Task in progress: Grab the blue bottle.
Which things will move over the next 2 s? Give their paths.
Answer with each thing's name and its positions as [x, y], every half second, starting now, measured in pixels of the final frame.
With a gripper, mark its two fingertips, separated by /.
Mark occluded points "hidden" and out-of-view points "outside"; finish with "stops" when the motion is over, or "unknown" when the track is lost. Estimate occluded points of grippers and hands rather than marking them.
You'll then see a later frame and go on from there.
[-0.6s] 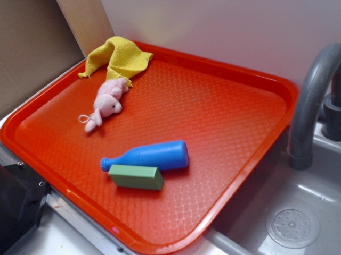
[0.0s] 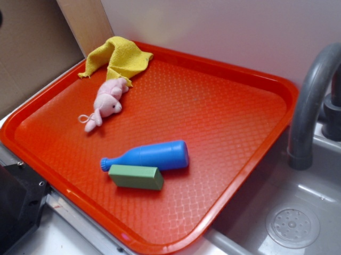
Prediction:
robot's right gripper: outside [78, 27]/[89, 60] [150, 78]/[167, 110] [180, 129]/[192, 163] [181, 152]/[187, 185]

